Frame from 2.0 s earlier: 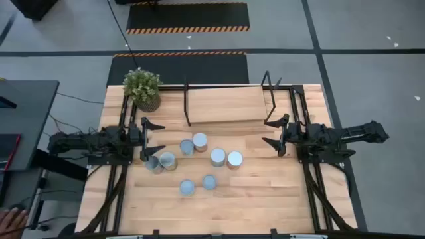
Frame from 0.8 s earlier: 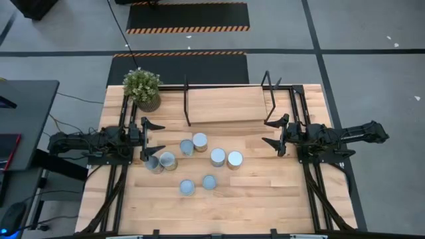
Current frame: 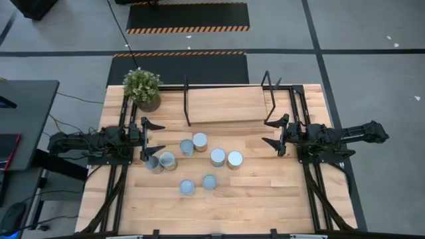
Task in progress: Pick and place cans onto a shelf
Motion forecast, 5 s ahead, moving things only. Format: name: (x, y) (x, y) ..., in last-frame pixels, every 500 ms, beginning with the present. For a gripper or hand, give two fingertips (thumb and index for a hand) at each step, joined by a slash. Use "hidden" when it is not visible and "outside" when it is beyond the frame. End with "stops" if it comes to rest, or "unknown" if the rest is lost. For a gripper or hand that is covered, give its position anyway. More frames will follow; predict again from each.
orange-labelled can: (234, 160) (234, 160) (234, 160) (234, 160) (234, 160) (234, 160) (234, 160) (234, 160) (239, 138) (243, 116) (248, 94)
robot's left gripper: (165, 128)/(165, 146) (163, 125)/(160, 140) (161, 119)/(160, 133) (157, 112)/(160, 122) (154, 109)/(158, 117) stops
robot's right gripper: (261, 137)/(264, 123) (272, 125)/(274, 111) (262, 128)/(263, 117) (257, 136)/(257, 122) (247, 152)/(248, 137) (244, 165)/(243, 147) (235, 171)/(234, 153) (233, 165)/(233, 151) (241, 138)/(243, 124) (242, 111)/(245, 98) (247, 100)/(252, 87)

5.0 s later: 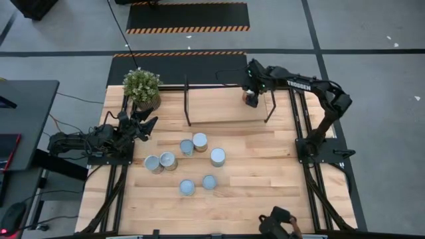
blue-labelled can: (218, 157) (218, 157) (218, 157) (218, 157) (218, 157) (218, 157) (218, 157) (218, 157) (221, 153) (230, 140) (244, 117)
robot's right gripper: (247, 100)/(252, 87) (242, 95)/(248, 80) (245, 91)/(251, 76) (243, 89)/(249, 74) (217, 128)/(220, 112) (229, 151)/(230, 134) (226, 165)/(228, 149) (216, 164)/(220, 149) (211, 165)/(214, 150) (222, 149)/(222, 136) (239, 118)/(239, 104)

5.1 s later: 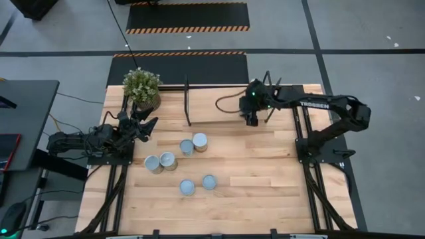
blue-labelled can: (247, 112) (251, 109) (253, 106) (255, 103) stops
red-labelled can: (200, 142) (200, 142) (200, 142) (200, 142) (200, 142) (200, 142) (201, 141) (208, 134) (214, 128) (232, 108) (235, 106)
robot's right gripper: (240, 115)/(241, 102) (246, 113)/(248, 98) (254, 110)/(255, 94) (259, 108)/(260, 92) (234, 129)/(235, 112) (215, 146)/(214, 131) (204, 151)/(201, 135) (200, 148)/(197, 135) (214, 136)/(212, 122) (229, 116)/(231, 103) (236, 108)/(239, 94)

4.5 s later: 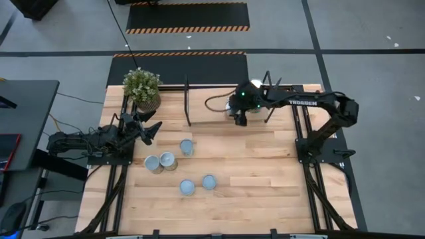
red-labelled can: (232, 108) (235, 106) (238, 103) (240, 100) stops
light blue can: (187, 147) (187, 147) (187, 147) (187, 147) (187, 147) (187, 147) (187, 147) (187, 147) (187, 146) (191, 143) (201, 135)
robot's left gripper: (156, 111)/(162, 122) (156, 111)/(162, 122) (156, 111)/(162, 122) (156, 111)/(162, 122) (155, 110)/(161, 121) (155, 110)/(161, 121) (155, 110)/(161, 121) (157, 111)/(162, 123) (162, 118)/(168, 130) stops
robot's right gripper: (229, 116)/(231, 103) (236, 108)/(239, 94) (234, 105)/(238, 89) (230, 100)/(235, 85) (226, 100)/(230, 85) (232, 99)/(236, 84) (214, 122)/(214, 106) (201, 154)/(198, 138) (191, 155)/(188, 139) (186, 154)/(183, 141) (199, 142)/(197, 129)

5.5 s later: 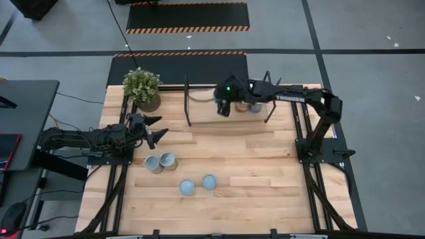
light blue can: hidden hidden hidden (221, 94) (222, 95) (222, 96) (225, 98) (230, 95) (235, 92) (238, 90) (238, 90)
hand on the right: outside (225, 228)/(255, 221) (222, 230)/(251, 223) (218, 233)/(248, 225) (218, 236)/(247, 227) (220, 238)/(247, 228) (218, 237)/(246, 224) (226, 236)/(258, 224) (222, 234)/(266, 223) (219, 232)/(270, 224) outside
robot's left gripper: (162, 117)/(168, 128) (161, 116)/(168, 126) (161, 116)/(168, 126) (161, 116)/(168, 126) (161, 116)/(168, 127) (161, 116)/(168, 127) (161, 116)/(168, 128) (161, 117)/(168, 128) (161, 117)/(168, 128) (161, 117)/(168, 128) (166, 124)/(169, 138)
robot's right gripper: (216, 102)/(220, 90) (219, 90)/(224, 79) (224, 93)/(228, 82) (220, 100)/(223, 88) (218, 104)/(221, 92) (218, 104)/(221, 88) (217, 97)/(221, 82) (225, 91)/(231, 77) (232, 89)/(239, 75) (234, 85)/(242, 71) (208, 114)/(211, 99)

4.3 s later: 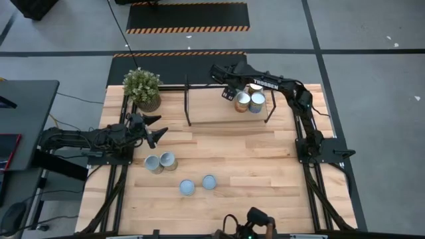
robot's left gripper: (161, 117)/(168, 128) (164, 120)/(169, 132) (169, 133)/(167, 149) (170, 132)/(167, 147) (171, 143)/(166, 159) (171, 152)/(168, 169) (156, 147)/(159, 164) (140, 152)/(144, 169) (146, 154)/(150, 171) (153, 152)/(157, 169) (152, 152)/(154, 166)
robot's right gripper: (233, 88)/(240, 74) (221, 97)/(227, 82) (201, 145)/(201, 128) (200, 184)/(199, 167) (198, 190)/(195, 172) (204, 186)/(202, 168) (204, 182)/(203, 164) (204, 183)/(203, 165) (206, 184)/(205, 167) (206, 184)/(205, 166) (214, 180)/(213, 161)

